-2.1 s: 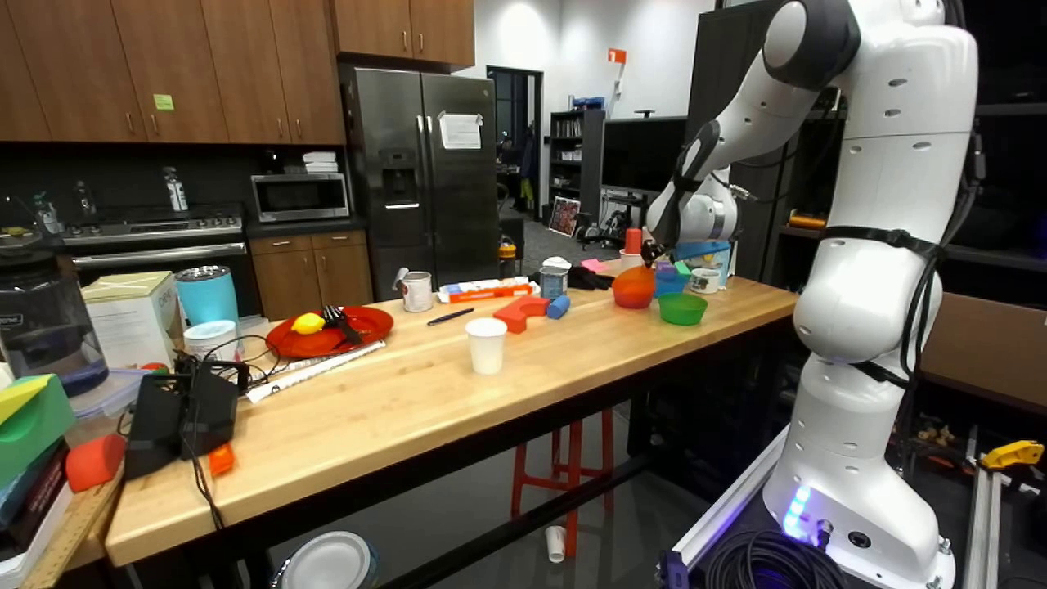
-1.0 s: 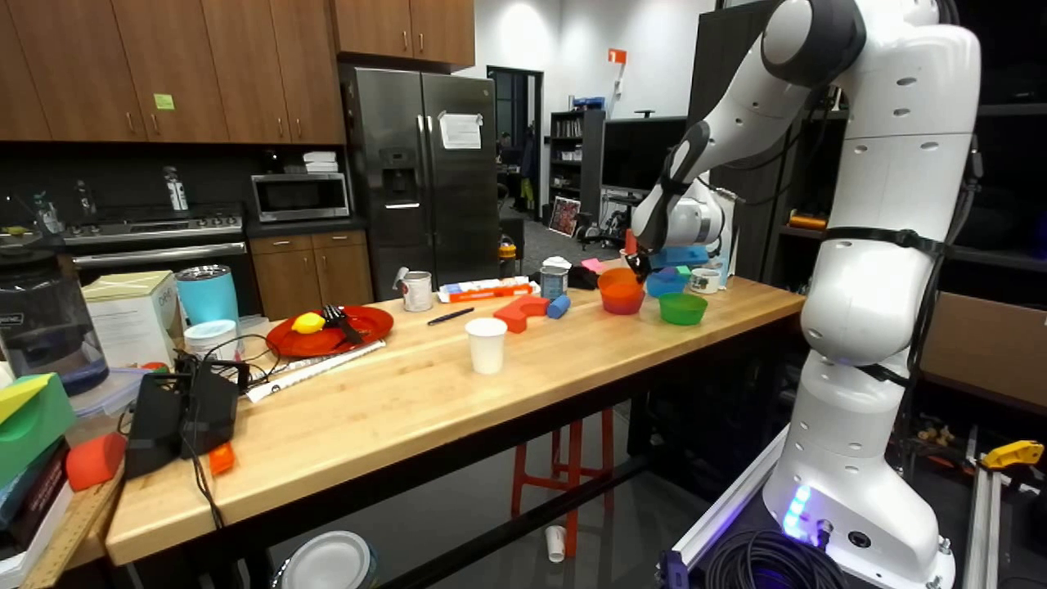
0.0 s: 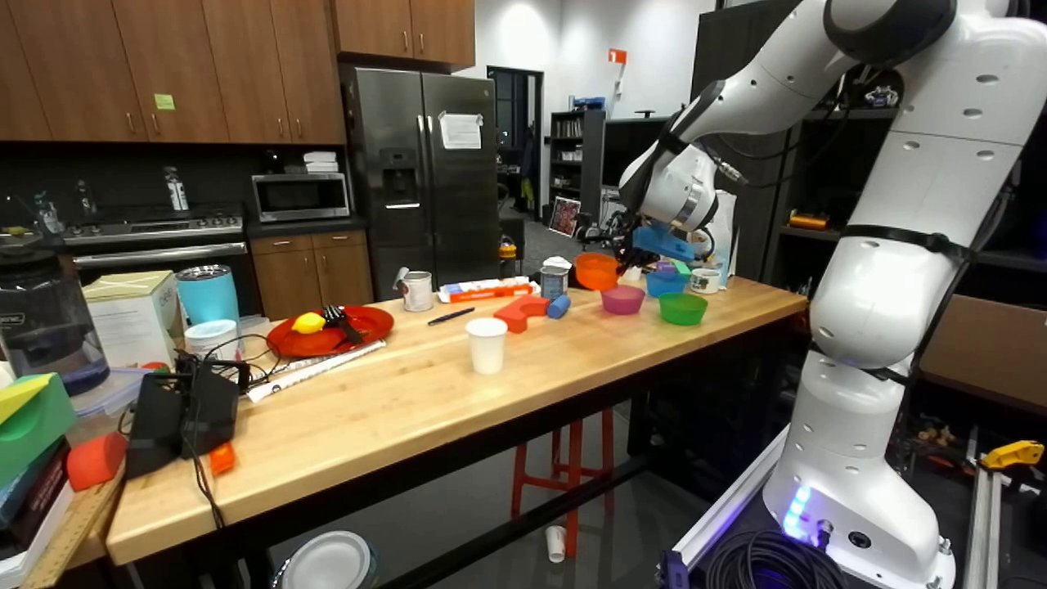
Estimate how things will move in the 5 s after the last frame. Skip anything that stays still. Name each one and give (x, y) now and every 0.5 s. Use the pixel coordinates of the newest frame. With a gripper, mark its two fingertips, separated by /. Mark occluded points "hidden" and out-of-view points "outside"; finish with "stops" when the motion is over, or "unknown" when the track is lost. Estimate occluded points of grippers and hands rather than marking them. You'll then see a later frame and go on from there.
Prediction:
orange bowl: (597, 272) (625, 276) (631, 276) (629, 270) (636, 269) (644, 269) (646, 274) (646, 283) (650, 285) stops
gripper: (619, 274)/(617, 274) (648, 281)/(647, 280) (654, 279)/(652, 279) (650, 273)/(649, 272) (648, 273)/(647, 273) (664, 273)/(663, 272) (666, 269)/(659, 267) (662, 272)/(639, 266) (662, 275)/(632, 267) (646, 281)/(627, 275) (631, 282)/(629, 281)

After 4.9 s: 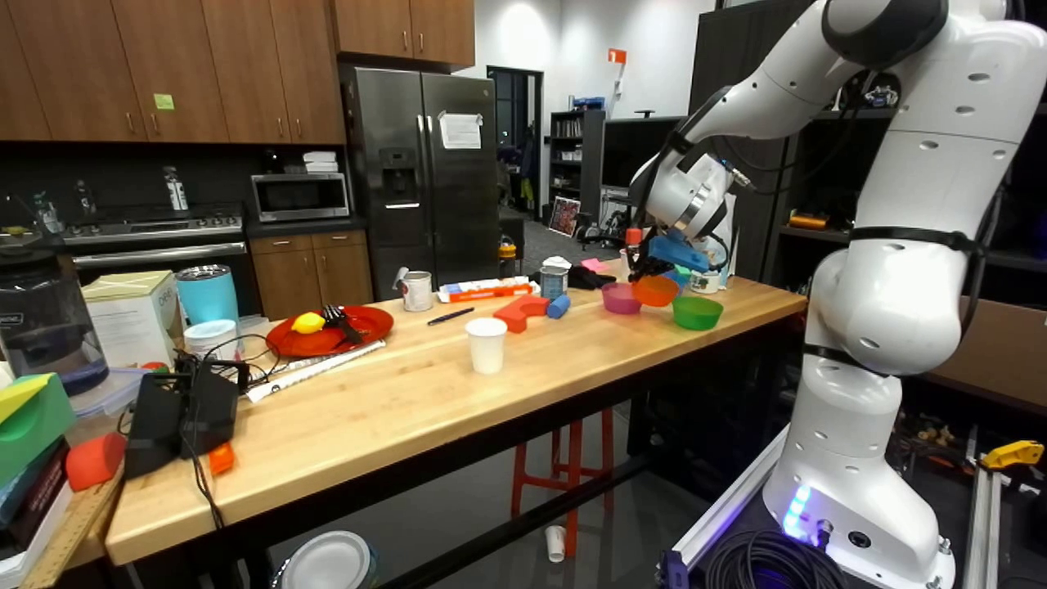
orange bowl: (656, 290) (654, 290) (652, 290) (659, 279) (671, 271) (681, 277) (701, 281) (713, 267) (694, 280) (676, 296) (691, 296)
purple bowl: (622, 298) (611, 295) (601, 292) stops
gripper: (632, 282)/(629, 281) (631, 282)/(630, 282) (634, 279)/(633, 279) (644, 267)/(643, 266) (656, 253)/(655, 253) (662, 263)/(661, 263) (681, 272)/(680, 272) (697, 256)/(696, 256) (662, 268)/(661, 269) (657, 292)/(656, 292) (670, 295)/(667, 295)

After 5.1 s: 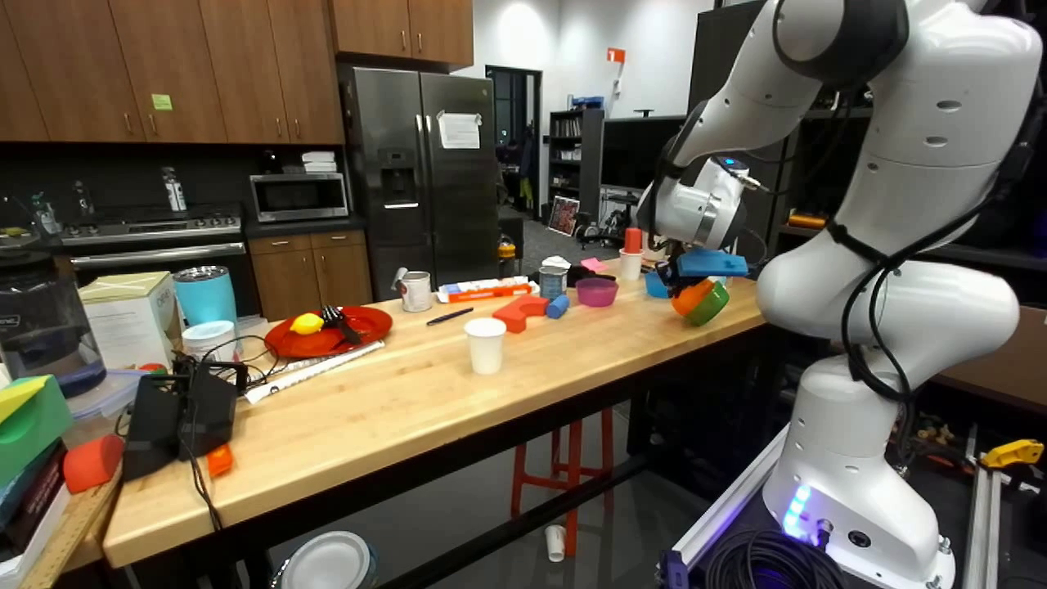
orange bowl: (694, 296) (672, 302) stops
green bowl: (707, 303) (704, 300) (746, 317) hidden hidden hidden hidden hidden hidden hidden hidden
gripper: (674, 296)/(670, 296) (687, 274)/(662, 275) (698, 262)/(659, 263) (697, 263)/(657, 263) (680, 257)/(643, 254) (666, 274)/(631, 268) (677, 270)/(642, 266) (691, 263)/(655, 265) (694, 265)/(657, 267) (687, 251)/(651, 253) (685, 244)/(649, 247)

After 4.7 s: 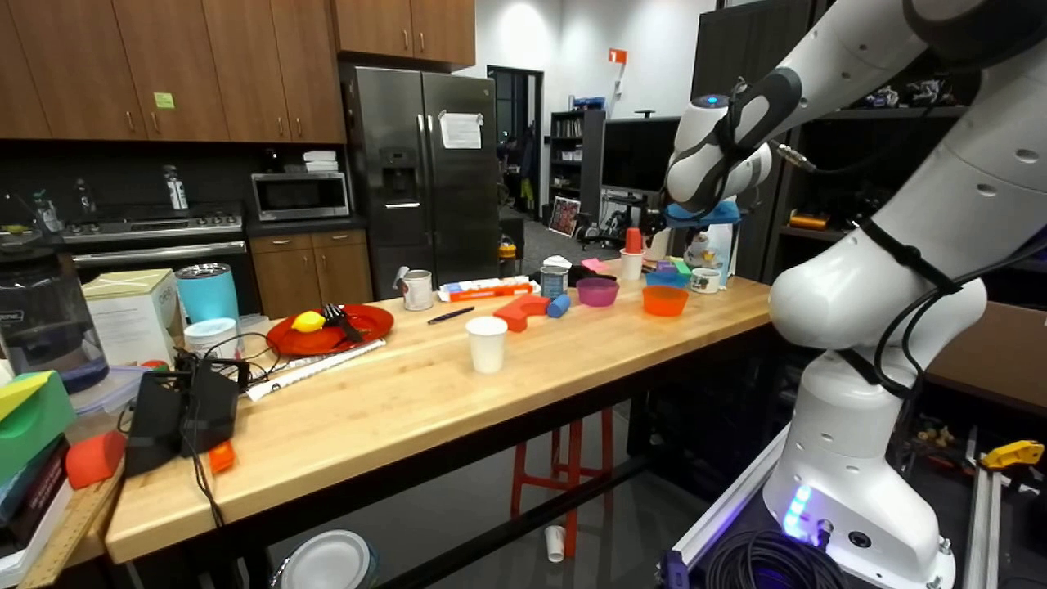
gripper: (685, 244)/(649, 247) (691, 248)/(655, 249) (704, 262)/(668, 261) (695, 282)/(660, 279) (689, 294)/(654, 289) (687, 296)/(652, 291) (690, 295)/(655, 290) (678, 286)/(645, 279) (667, 296)/(637, 288) (657, 305)/(646, 302) (647, 298)/(644, 297)

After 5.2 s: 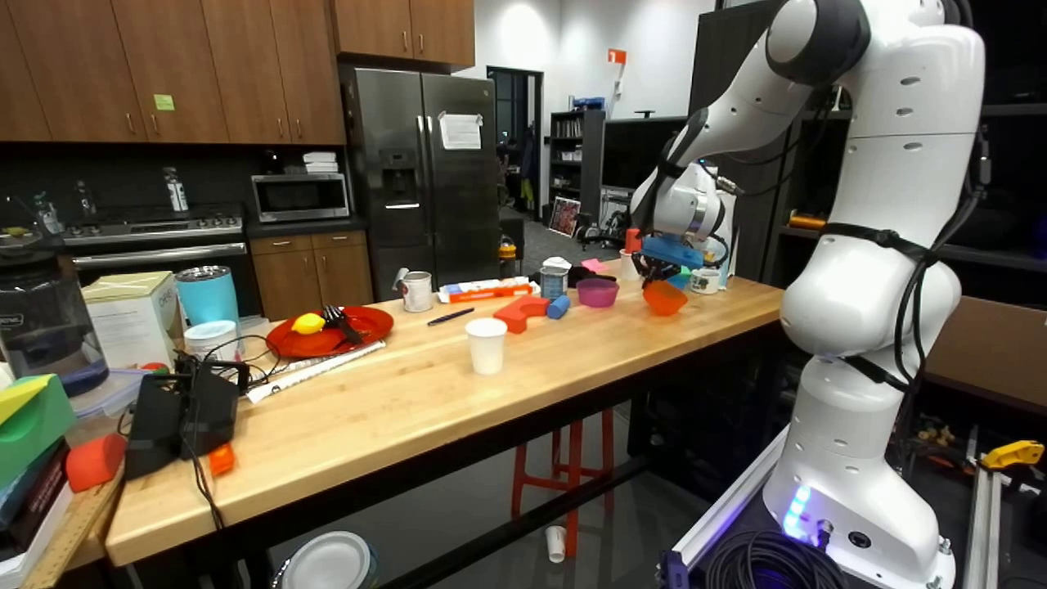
orange bowl: (664, 298) (664, 275) (648, 266) (632, 259) (633, 261) (634, 263) (638, 262) (640, 262) (631, 248) (625, 254) (622, 264)
gripper: (645, 288)/(644, 288) (644, 266)/(642, 266) (635, 257)/(633, 257) (615, 263)/(614, 264) (612, 273)/(611, 274) (620, 271)/(619, 272) (628, 269)/(628, 269) (628, 268)/(627, 268) (622, 254)/(622, 255) (611, 256)/(610, 257) (616, 275)/(616, 275)

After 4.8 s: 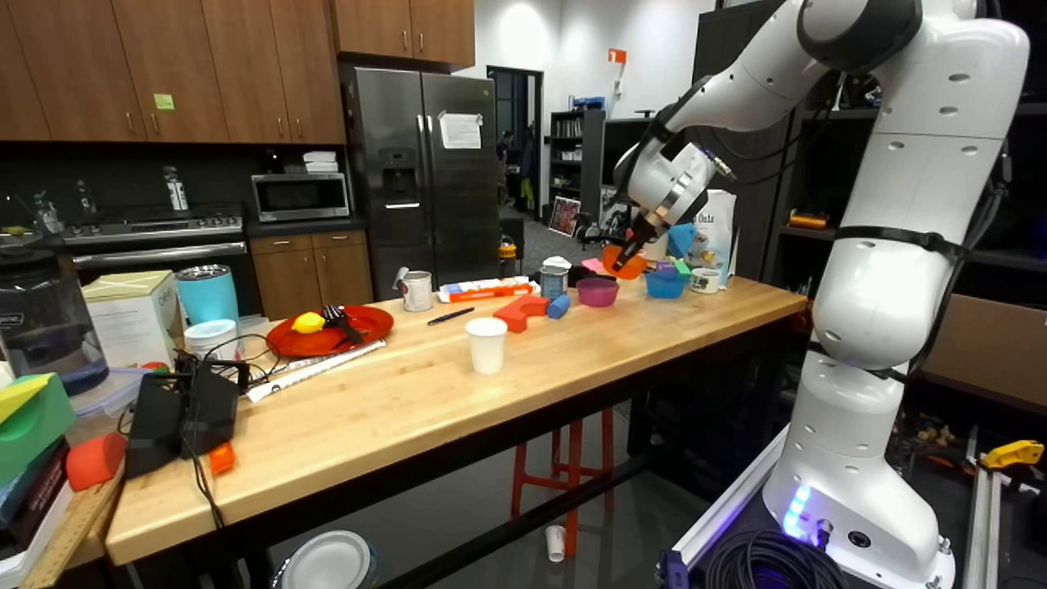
orange bowl: (623, 262) (619, 268) (614, 274) (607, 280) (601, 286) (597, 290) (597, 290) (602, 286) (609, 279) (627, 252) (657, 256)
purple bowl: (597, 291) (597, 291) (597, 291) (597, 292) (597, 293) (597, 293) (597, 293) (602, 290) (609, 282) (627, 255) (657, 259)
gripper: (615, 269)/(614, 270) (613, 277)/(613, 278) (604, 277)/(604, 278) (598, 273)/(598, 273) (593, 287)/(593, 288) (596, 287)/(593, 298) (598, 288)/(594, 304) (596, 300)/(595, 305) (604, 290)/(604, 291) (621, 264)/(621, 266) (643, 260)/(642, 262)

